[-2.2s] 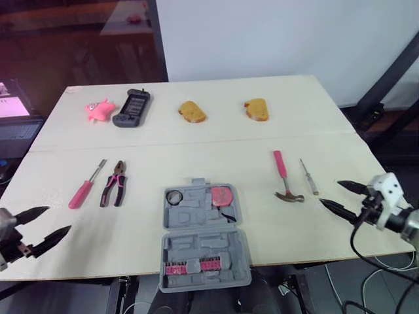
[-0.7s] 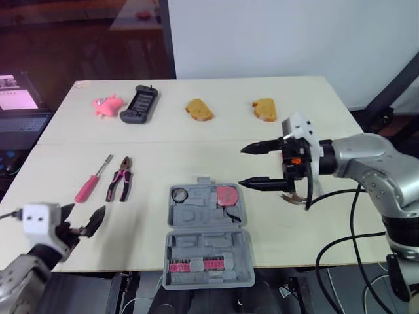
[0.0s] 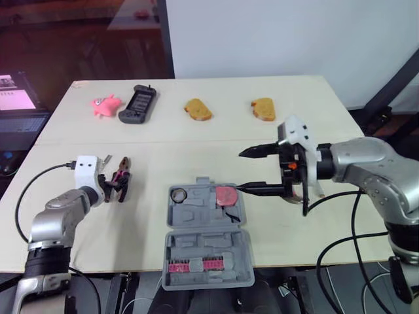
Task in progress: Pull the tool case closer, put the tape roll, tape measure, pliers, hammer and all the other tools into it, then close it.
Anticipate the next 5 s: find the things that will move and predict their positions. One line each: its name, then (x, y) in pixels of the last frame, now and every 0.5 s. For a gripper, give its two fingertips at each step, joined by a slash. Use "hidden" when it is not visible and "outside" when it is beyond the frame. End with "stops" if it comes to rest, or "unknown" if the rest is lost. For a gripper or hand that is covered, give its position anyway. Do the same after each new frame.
pink and black pliers: (121, 179) (121, 179) (121, 190) (120, 202) (119, 212) (117, 213) (123, 202) (151, 187) (181, 188) (186, 184) (191, 183)
left gripper: (106, 183)/(126, 183) (113, 175)/(135, 175) (115, 184)/(137, 189) (118, 193)/(139, 202) (119, 201)/(139, 213) (117, 204)/(133, 213) (126, 194)/(136, 203) (160, 177)/(161, 192) (187, 177)/(186, 195) (187, 175)/(185, 195) (170, 172)/(172, 195)
right gripper: (238, 155)/(235, 187) (244, 153)/(239, 184) (244, 154)/(238, 185) (243, 154)/(238, 185) (242, 155)/(237, 186) (241, 156)/(235, 187) (240, 161)/(237, 193) (225, 167)/(227, 200) (202, 167)/(204, 196) (198, 171)/(198, 188) (204, 171)/(203, 186)

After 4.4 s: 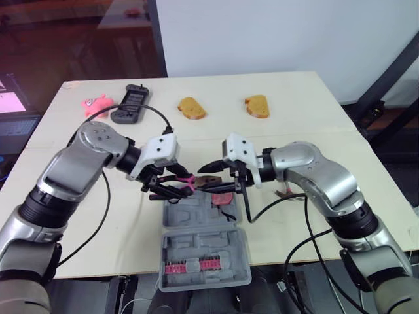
pink and black pliers: (185, 184) (190, 183) (196, 181) (202, 180) (198, 193) (195, 204) (193, 208) (191, 211) (191, 213) stops
left gripper: (190, 175)/(188, 195) (174, 172)/(175, 195) (158, 169)/(161, 195) (141, 166)/(148, 195) (130, 190)/(137, 223) (121, 208)/(129, 245) (122, 207)/(129, 242) (124, 207)/(131, 241) (126, 207)/(133, 241) (127, 207)/(134, 241) (130, 208)/(136, 243)
right gripper: (197, 171)/(196, 188) (203, 171)/(202, 187) (209, 171)/(207, 185) (215, 171)/(213, 183) (210, 183)/(208, 195) (206, 193)/(204, 205) (203, 198)/(201, 209) (203, 201)/(201, 213) (203, 203)/(202, 215) (200, 190)/(203, 218) (197, 195)/(199, 214)

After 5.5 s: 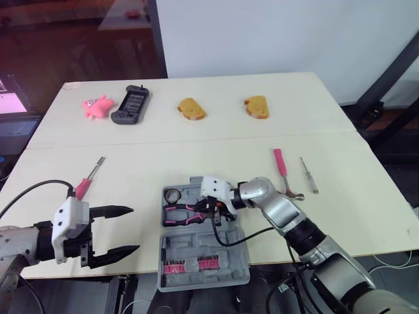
pink and black pliers: (192, 215) (192, 217) (192, 217) (192, 217) (192, 217) (192, 217) (194, 217) (197, 207) (196, 202) (194, 196) (194, 194)
grey tool case: (202, 235) (202, 237) (202, 237) (202, 237) (202, 237) (202, 237) (204, 237) (205, 226) (203, 220) (202, 214) (201, 211)
left gripper: (134, 209)/(140, 246) (132, 212)/(140, 247) (129, 208)/(138, 239) (136, 220)/(142, 238) (147, 237)/(147, 239) (160, 233)/(160, 235) (169, 232)/(169, 234) (172, 220)/(172, 222) (170, 215)/(170, 217) (169, 210)/(169, 211) (169, 207)/(169, 209)
right gripper: (193, 207)/(194, 209) (191, 209)/(192, 212) (191, 193)/(191, 195) (216, 204)/(216, 207) (247, 224)/(248, 226) (240, 222)/(240, 224) (233, 226)/(233, 227) (234, 218)/(234, 219) (231, 212)/(231, 213) (228, 205)/(228, 207) (228, 203)/(228, 204)

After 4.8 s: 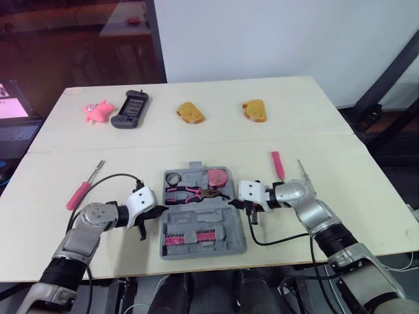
left gripper: (169, 207)/(169, 209) (170, 207)/(170, 208) (164, 205)/(166, 208) (128, 197)/(139, 210) (87, 195)/(106, 213) (26, 210)/(53, 224) (44, 194)/(67, 211) (126, 168)/(135, 194) (164, 165)/(170, 196) (168, 172)/(177, 204) (171, 177)/(182, 210)
right gripper: (228, 203)/(228, 204) (229, 203)/(229, 204) (235, 201)/(234, 205) (263, 190)/(258, 206) (296, 179)/(285, 204) (327, 179)/(311, 199) (325, 176)/(308, 199) (324, 188)/(304, 211) (321, 192)/(306, 209) (313, 182)/(309, 192) (304, 175)/(310, 180)

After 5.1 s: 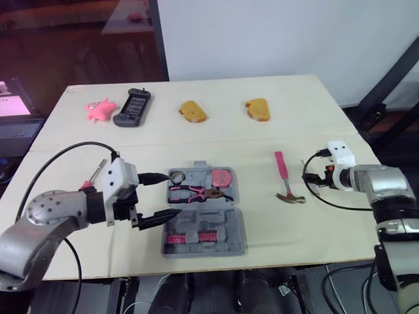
clear tester screwdriver: (310, 178) (310, 178) (306, 179) (297, 182) (282, 204) (272, 218) (269, 218) stops
left gripper: (170, 177)/(182, 210) (168, 177)/(181, 209) (167, 177)/(180, 208) (167, 177)/(179, 207) (167, 178)/(178, 209) (167, 185)/(175, 218) (167, 195)/(170, 233) (165, 203)/(166, 244) (160, 204)/(162, 245) (157, 203)/(162, 243) (156, 202)/(162, 241)
right gripper: (303, 175)/(309, 181) (302, 177)/(309, 181) (300, 176)/(303, 179) (292, 177)/(294, 181) (277, 200)/(279, 203) (268, 210)/(274, 215) (266, 205)/(278, 212) (264, 200)/(282, 210) (260, 200)/(282, 214) (258, 208)/(276, 219) (261, 212)/(271, 217)

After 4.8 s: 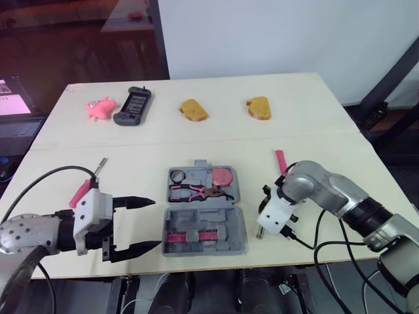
clear tester screwdriver: (266, 218) (266, 218) (272, 207) (275, 208) (272, 207) (268, 206) (268, 206) (269, 206) (269, 202) (260, 188) (228, 192)
left gripper: (156, 202)/(162, 241) (156, 201)/(162, 240) (158, 197)/(164, 234) (161, 194)/(165, 231) (160, 195)/(164, 232) (159, 195)/(163, 232) (157, 194)/(162, 231) (157, 195)/(162, 232) (156, 196)/(160, 232) (148, 196)/(153, 233) (128, 204)/(136, 238)
right gripper: (259, 211)/(272, 218) (263, 213)/(269, 216) (273, 205)/(276, 208) (273, 207)/(276, 210) (264, 209)/(273, 205) (255, 210)/(270, 199) (255, 212)/(272, 202) (260, 212)/(273, 204) (265, 201)/(269, 202) (256, 188)/(259, 188) (227, 194)/(228, 190)

